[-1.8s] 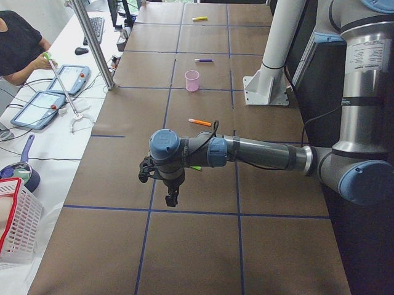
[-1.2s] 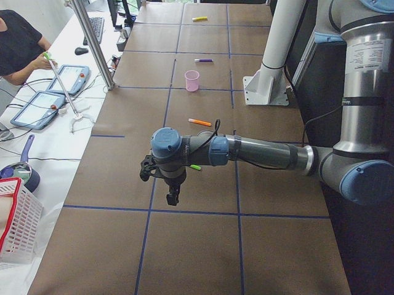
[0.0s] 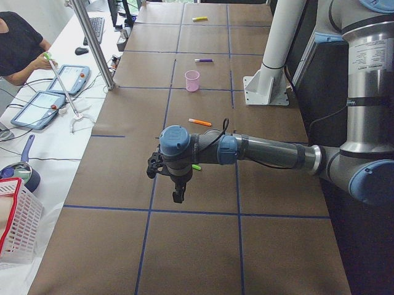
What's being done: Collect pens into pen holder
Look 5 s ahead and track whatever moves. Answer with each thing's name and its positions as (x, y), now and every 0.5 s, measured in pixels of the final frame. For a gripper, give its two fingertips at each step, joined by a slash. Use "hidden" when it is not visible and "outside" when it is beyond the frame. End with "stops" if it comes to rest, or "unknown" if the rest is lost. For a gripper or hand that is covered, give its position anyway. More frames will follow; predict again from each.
green pen: (188, 165) (188, 165) (188, 165) (188, 165) (188, 165) (188, 165) (188, 165) (188, 165) (188, 165) (187, 160) (184, 145)
robot's left gripper: (182, 199)/(187, 178) (184, 188)/(191, 169) (184, 173)/(194, 157) (188, 165)/(197, 151) (180, 163)/(188, 150) (178, 167)/(186, 155) (179, 167)/(187, 157) (180, 168)/(187, 158) (182, 168)/(189, 159) (184, 167)/(188, 161) (184, 161)/(186, 158)

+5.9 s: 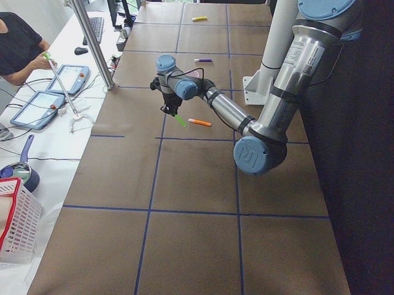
green pen: (178, 118) (177, 102) (177, 86) (178, 74) (183, 69) (189, 65) (190, 71) (191, 76) (192, 80) hidden hidden
robot's left gripper: (173, 112)/(175, 111) (167, 92)/(170, 90) (170, 79)/(172, 77) (178, 65)/(179, 63) (186, 63)/(187, 62) (188, 65)/(189, 64) (187, 67)/(190, 61) (184, 66)/(189, 56) (175, 74)/(181, 63) (174, 83)/(179, 71) (173, 85)/(179, 73)
robot's right gripper: (205, 4)/outside (205, 4)/outside (205, 4)/outside (205, 4)/outside (205, 4)/outside (205, 4)/outside (205, 4)/outside (204, 4)/outside (196, 7)/(195, 2) (197, 14)/(195, 9) (197, 19)/(196, 14)

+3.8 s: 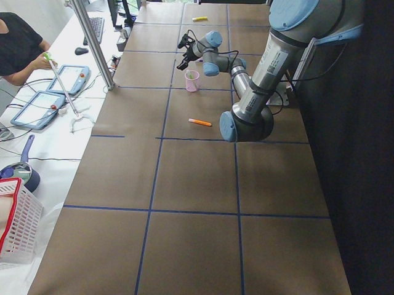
robot's left gripper: (177, 70)/(183, 59) (174, 82)/(179, 70) (174, 85)/(179, 73) (173, 85)/(179, 73) (174, 84)/(179, 72) (174, 83)/(179, 71) stops
robot's right gripper: (199, 6)/(198, 1) (196, 12)/(195, 6) (197, 18)/(195, 13) (199, 20)/(197, 15) (200, 20)/(199, 16) (199, 21)/(198, 17) stops

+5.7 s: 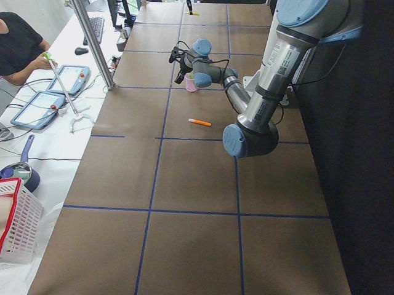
yellow pen: (193, 14) (186, 20) (179, 26) (183, 40) (187, 49) hidden hidden hidden hidden hidden hidden
robot's left gripper: (177, 82)/(182, 70) (177, 83)/(181, 71) (176, 87)/(181, 75) (173, 95)/(177, 82) (169, 100)/(174, 87) (169, 101)/(173, 88) (169, 102)/(173, 89) (170, 104)/(173, 91) (172, 111)/(176, 99) (182, 121)/(186, 110) (193, 126)/(198, 115)
robot's right gripper: (192, 16)/(192, 15) (184, 12)/(184, 11) (178, 26)/(177, 25) (180, 47)/(180, 46) (184, 58)/(183, 57) (186, 63)/(186, 62) (186, 66)/(186, 64) (189, 65)/(186, 58) (184, 57)/(182, 51) (179, 44)/(180, 39) (179, 40)/(181, 35)

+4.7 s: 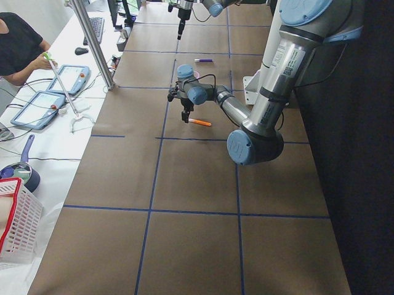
orange pen: (200, 122) (200, 122) (200, 122) (197, 116) (188, 98) (179, 80) (182, 76) (185, 72) (188, 71) (189, 75) (191, 79)
robot's left gripper: (187, 123)/(191, 112) (195, 127)/(200, 116) (198, 126)/(201, 120) (198, 122)/(199, 120) (192, 106)/(193, 104) (178, 82)/(179, 80) (184, 72)/(185, 70) (186, 70)/(186, 67) (187, 71)/(187, 69) (187, 71)/(188, 68) (187, 72)/(190, 61)

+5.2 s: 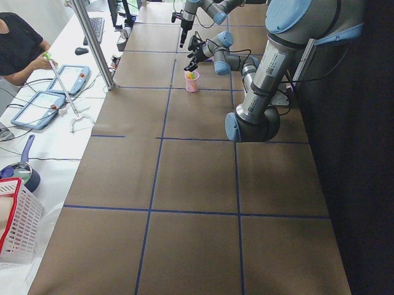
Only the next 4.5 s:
robot's left gripper: (186, 71)/(189, 59) (180, 73)/(184, 61) (180, 77)/(184, 65) (181, 78)/(185, 66) (181, 78)/(185, 66) (181, 78)/(185, 67) (180, 78)/(184, 67) (181, 78)/(184, 67) (181, 78)/(184, 66) (181, 82)/(185, 70)
robot's right gripper: (181, 48)/(182, 41) (189, 54)/(190, 48) (195, 57)/(196, 51) (199, 62)/(199, 56) (200, 62)/(201, 58) (201, 63)/(202, 59) (202, 64)/(202, 60) (203, 62)/(203, 61) (200, 61)/(200, 59) (191, 56)/(191, 54)

